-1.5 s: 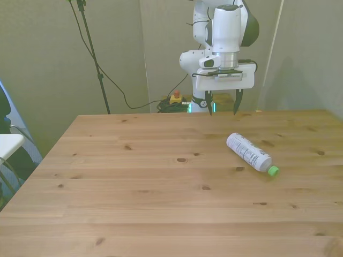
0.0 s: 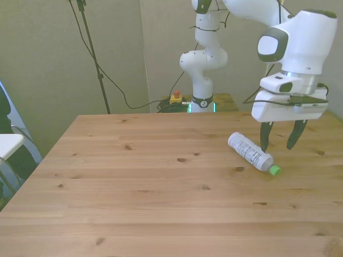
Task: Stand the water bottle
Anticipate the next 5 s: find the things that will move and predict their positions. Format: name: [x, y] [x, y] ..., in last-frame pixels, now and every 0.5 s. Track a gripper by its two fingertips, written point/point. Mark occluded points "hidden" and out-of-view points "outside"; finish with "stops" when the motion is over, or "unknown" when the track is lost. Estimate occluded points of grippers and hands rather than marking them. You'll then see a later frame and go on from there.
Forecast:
water bottle with green cap: [252, 153] [252, 153] [252, 153] [253, 152] [253, 151] [254, 141] [233, 133] [224, 147] [219, 167] [214, 187] [213, 186]
gripper: [265, 146]/[288, 144] [264, 167]/[286, 165] [259, 170]/[282, 168] [261, 170]/[277, 169] [263, 169]/[269, 169] [260, 138]/[269, 139] [231, 112]/[239, 115] [209, 130]/[216, 134] [210, 150]/[217, 154] [215, 161]/[223, 166] [216, 160]/[226, 167]

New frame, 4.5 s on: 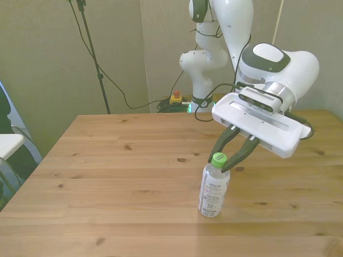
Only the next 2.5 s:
gripper: [215, 161]/[223, 166] [216, 160]/[226, 167] [210, 153]/[229, 166] [225, 137]/[258, 150] [241, 127]/[270, 132] [240, 113]/[263, 115]

